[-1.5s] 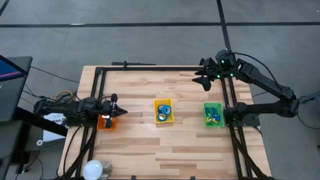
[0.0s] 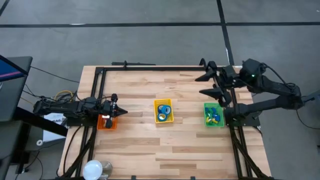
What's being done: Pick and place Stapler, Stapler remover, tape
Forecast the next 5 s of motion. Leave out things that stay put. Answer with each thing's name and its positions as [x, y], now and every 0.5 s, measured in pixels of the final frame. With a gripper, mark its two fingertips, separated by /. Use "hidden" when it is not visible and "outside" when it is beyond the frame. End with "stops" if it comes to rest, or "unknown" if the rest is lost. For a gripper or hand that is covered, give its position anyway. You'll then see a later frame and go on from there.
robot's right gripper: [199, 90]/[195, 80] [206, 98]/[201, 86] [213, 107]/[208, 96] [218, 113]/[215, 102] [214, 111]/[212, 101] [205, 113]/[203, 104] [201, 111]/[200, 103] [201, 110]/[200, 102] [201, 110]/[200, 102] [201, 110]/[200, 102] [201, 107]/[200, 105]

